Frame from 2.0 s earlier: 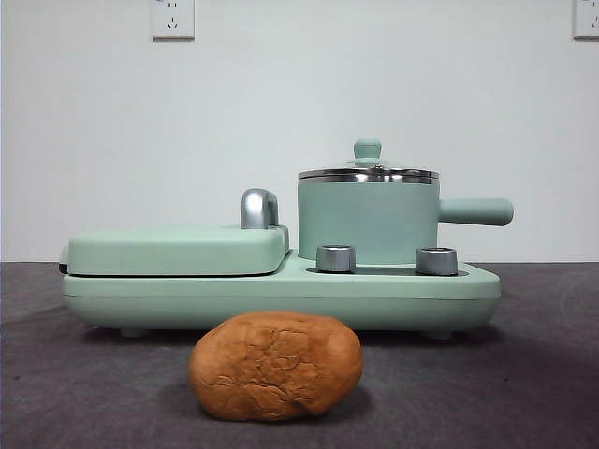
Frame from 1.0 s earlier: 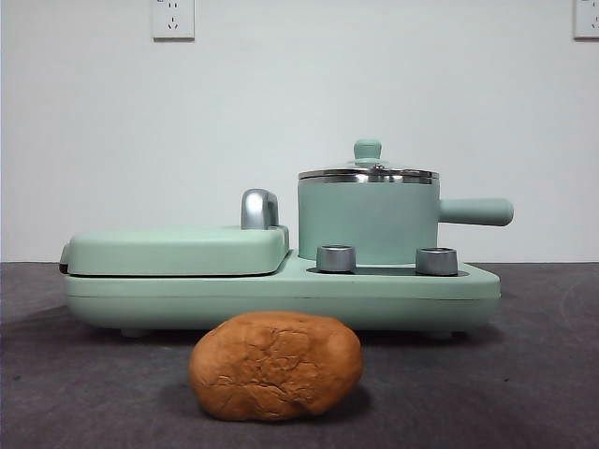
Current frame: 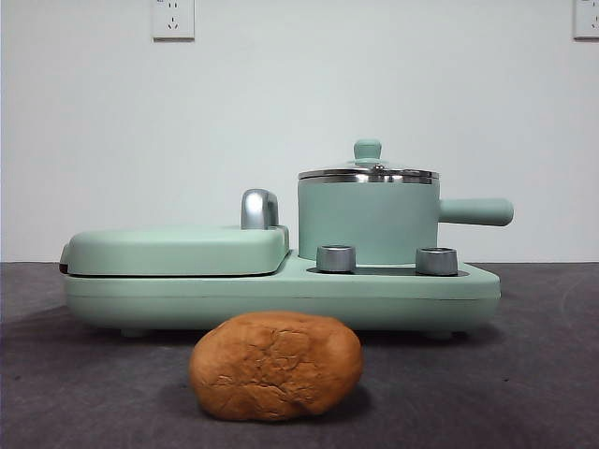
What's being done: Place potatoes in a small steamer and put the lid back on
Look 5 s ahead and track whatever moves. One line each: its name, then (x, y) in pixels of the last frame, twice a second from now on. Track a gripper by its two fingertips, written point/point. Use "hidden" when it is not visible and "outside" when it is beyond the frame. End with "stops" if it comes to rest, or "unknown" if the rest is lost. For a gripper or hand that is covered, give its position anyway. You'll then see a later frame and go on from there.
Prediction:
left gripper: outside outside (166, 16)/(190, 8) (261, 64)/(288, 48) (333, 94)/(362, 83) (355, 128)/(384, 120) (356, 149)/(389, 144) (360, 160)/(392, 159) (368, 158)/(390, 157) (375, 156)/(388, 155) (375, 155)/(388, 154)

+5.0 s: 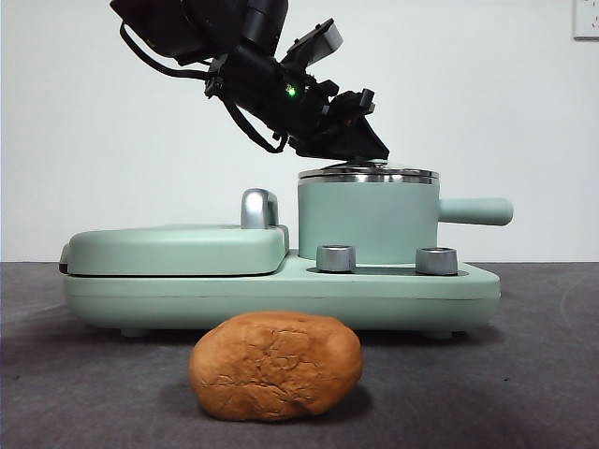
glass lid with green knob: (369, 166) (363, 131) (337, 52) (293, 31) (218, 27) (104, 50) (75, 48) stops
brown potato: (276, 366) (276, 366) (276, 366) (276, 366) (276, 366) (276, 366) (276, 366) (276, 366) (276, 366) (278, 362) (343, 205)
left gripper: (375, 156)/(388, 155) (369, 118)/(382, 115) (342, 26)/(354, 21) (298, 7)/(310, 5) (226, 0)/(239, 0) (116, 21)/(129, 15) (92, 19)/(107, 14) stops
right gripper: outside outside outside outside outside (540, 65)/(560, 77) (413, 155)/(432, 169) (306, 264)/(330, 264) (285, 337)/(316, 325) (290, 393)/(323, 369) (349, 207)/(399, 223)

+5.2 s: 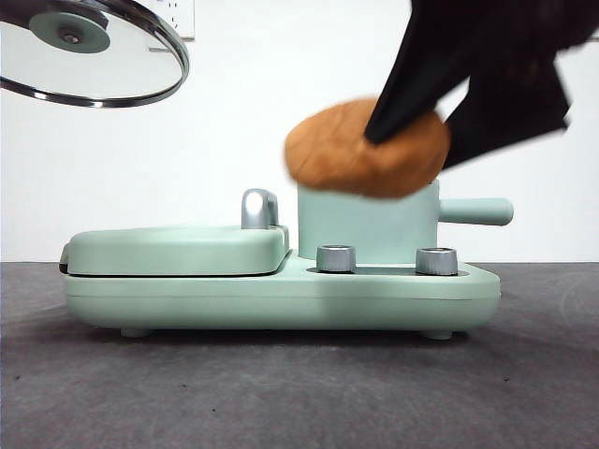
glass lid with green knob: (74, 50) (74, 50) (74, 50) (74, 50) (74, 50) (74, 50) (73, 51) (76, 48) (96, 28) (172, 32) (262, 71)
brown potato: (367, 148) (378, 81) (368, 115) (364, 171) (367, 188) hidden hidden hidden hidden hidden hidden
left gripper: (91, 21)/(106, 16) (91, 21)/(106, 16) (91, 21)/(106, 16) (91, 21)/(106, 16) (91, 21)/(106, 16) (91, 21)/(106, 16) (90, 22)/(105, 18) (92, 20)/(107, 15) (113, 7)/(128, 4) (185, 11)/(200, 7) (272, 46)/(286, 41)
right gripper: (371, 138)/(427, 169) (378, 71)/(427, 95) (367, 112)/(407, 121) (363, 172)/(396, 171) (366, 194)/(396, 192) (368, 172)/(400, 171) (401, 52)/(438, 61) (487, 0)/(518, 8) outside outside outside

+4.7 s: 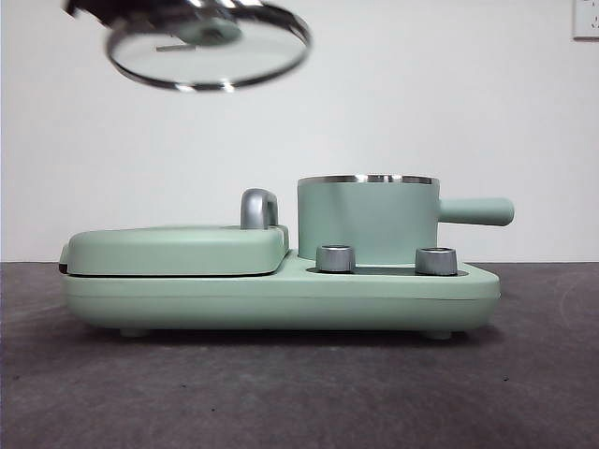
glass lid with green knob: (208, 45) (295, 87) (336, 100) (364, 122) (366, 148) (368, 160) (368, 163) stops
left gripper: (218, 18)/(232, 12) (306, 63)/(319, 59) (345, 81)/(358, 78) (371, 107)/(384, 104) (375, 136)/(388, 134) (376, 151)/(389, 149) (376, 154)/(389, 152) (375, 156)/(388, 154) (368, 157)/(390, 156) (357, 158)/(391, 155) (324, 109)/(360, 98)

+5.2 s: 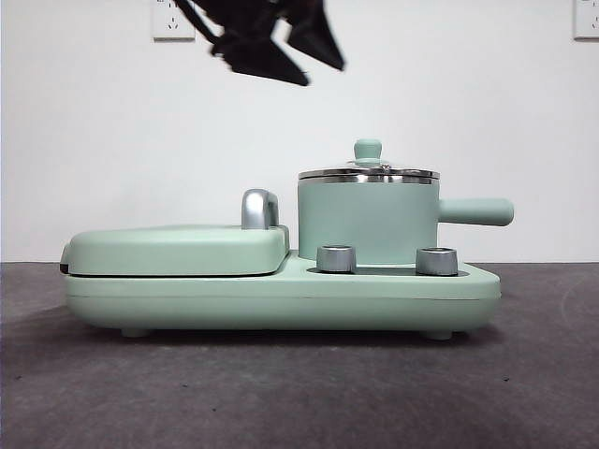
left gripper: (308, 83)/(343, 68) (228, 62)/(262, 39) (119, 74)/(155, 46) (23, 104)/(66, 72) (14, 112)/(41, 91) (18, 105)/(28, 95) (8, 84)/(16, 74) outside outside outside outside

